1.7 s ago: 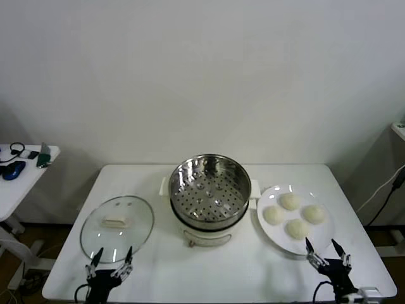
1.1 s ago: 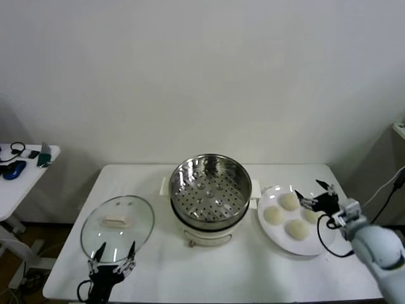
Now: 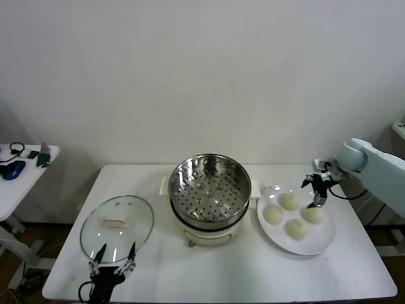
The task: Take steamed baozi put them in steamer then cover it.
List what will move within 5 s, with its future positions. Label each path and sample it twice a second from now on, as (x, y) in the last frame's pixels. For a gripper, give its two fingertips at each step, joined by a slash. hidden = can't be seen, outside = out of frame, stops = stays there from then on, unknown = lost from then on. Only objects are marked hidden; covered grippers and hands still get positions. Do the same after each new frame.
white baozi: (289, 201) (288, 200) (286, 198) (280, 188) (251, 156) (220, 162) (211, 174) (210, 175) stops
robot's left gripper: (106, 244)/(133, 242) (108, 244)/(136, 243) (110, 244)/(137, 242) (109, 244)/(137, 243) (109, 242)/(137, 240) (107, 240)/(135, 239) (108, 239)/(136, 239) (109, 237)/(137, 236) stops
robot's right gripper: (298, 186)/(303, 206) (290, 190)/(296, 209) (287, 191)/(292, 208) (277, 169)/(283, 185) (228, 142)/(245, 155) (208, 166)/(228, 170) (201, 174)/(219, 177) (208, 160)/(230, 167) (267, 154)/(281, 174) (279, 193)/(286, 215) (276, 203)/(280, 224)

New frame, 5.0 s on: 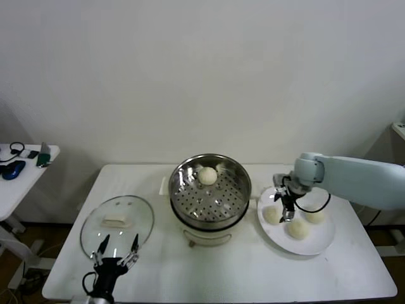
white baozi: (273, 215) (274, 204) (275, 192) (276, 181) (228, 168) (199, 175) (191, 188) stops
robot's left gripper: (109, 234)/(137, 233) (109, 233)/(137, 233) (111, 233)/(139, 232) (111, 230)/(139, 229) (112, 228)/(140, 227) (109, 228)/(137, 228) (109, 227)/(137, 226) (110, 227)/(139, 226) (109, 225)/(138, 224) (108, 227)/(137, 226) (107, 232)/(136, 231)
robot's right gripper: (276, 203)/(280, 224) (271, 204)/(274, 223) (273, 201)/(275, 216) (269, 160)/(274, 176) (215, 150)/(221, 167) (194, 175)/(200, 190) (190, 182)/(195, 197) (196, 175)/(203, 197) (257, 158)/(267, 181) (298, 195)/(307, 219) (298, 211)/(306, 234)

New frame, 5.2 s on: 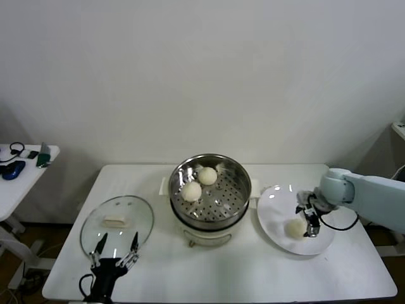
white baozi: (297, 229) (296, 229) (291, 196) (246, 172) (221, 196) (215, 205) (211, 208) stops
white baozi: hidden hidden (314, 214) (314, 214) (314, 214) (314, 214) (314, 214) (314, 214) (314, 214) (314, 214) (304, 198)
robot's right gripper: (297, 214)/(304, 237) (296, 218)/(301, 237) (287, 186)/(295, 204) (231, 158)/(249, 173) (209, 197)/(230, 203) (201, 207)/(223, 211) (220, 181)/(244, 191) (293, 164)/(309, 185) (314, 191)/(324, 213) (314, 201)/(322, 222) (312, 204)/(317, 221)

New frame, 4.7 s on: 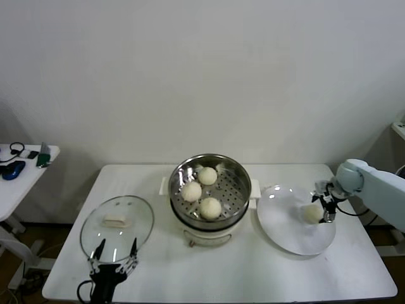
white baozi: (314, 214) (297, 188) (281, 161) (241, 169) (231, 185) (230, 191) stops
robot's left gripper: (105, 238)/(135, 237) (104, 237)/(134, 236) (104, 234)/(134, 233) (101, 233)/(131, 232) (101, 235)/(131, 234) (101, 233)/(131, 232) (97, 230)/(128, 229) (96, 228)/(127, 228) (97, 224)/(128, 225) (90, 221)/(122, 225) (87, 210)/(110, 219)
robot's right gripper: (312, 202)/(319, 222) (311, 198)/(316, 214) (274, 151)/(280, 169) (232, 162)/(240, 180) (230, 180)/(237, 197) (227, 176)/(235, 198) (216, 150)/(217, 173) (242, 116)/(227, 135) (290, 128)/(266, 139) (327, 192)/(299, 195) (334, 227)/(306, 226)

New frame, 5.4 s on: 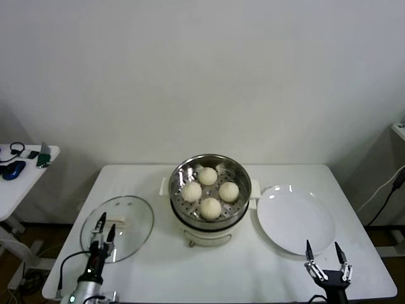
glass lid with white handle: (117, 229) (117, 229) (117, 229) (117, 229) (114, 224) (112, 204) (136, 188) (179, 185) (209, 187) (215, 187) (210, 187)
robot's left gripper: (107, 213)/(116, 224) (111, 212)/(116, 224) (110, 207)/(114, 218) (112, 213)/(114, 217) (112, 212)/(112, 213) (100, 187)/(101, 189) (125, 169)/(126, 171) (170, 165)/(171, 166) (204, 166)/(204, 168) (210, 166)/(210, 168) (207, 167)/(207, 169)
robot's right gripper: (336, 241)/(308, 239) (339, 248)/(311, 245) (340, 251)/(311, 247) (339, 251)/(310, 247) (339, 251)/(309, 248) (341, 252)/(311, 248) (337, 249)/(308, 246) (335, 247)/(306, 244) (339, 250)/(310, 247) stops

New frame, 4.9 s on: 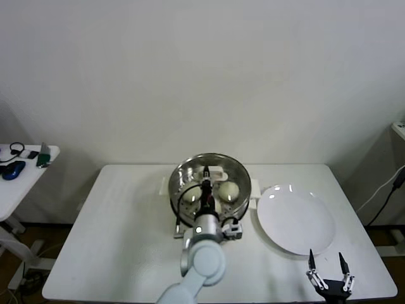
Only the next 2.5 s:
robot's left gripper: (208, 166)/(208, 168) (208, 169)/(208, 171) (207, 171)/(207, 172) (206, 165)/(209, 177) (183, 166)/(201, 186) (125, 184)/(154, 192)
robot's right gripper: (340, 251)/(311, 248) (341, 251)/(311, 247) (341, 251)/(311, 247) (342, 252)/(312, 247) (340, 247)/(311, 243) (325, 240)/(297, 240)

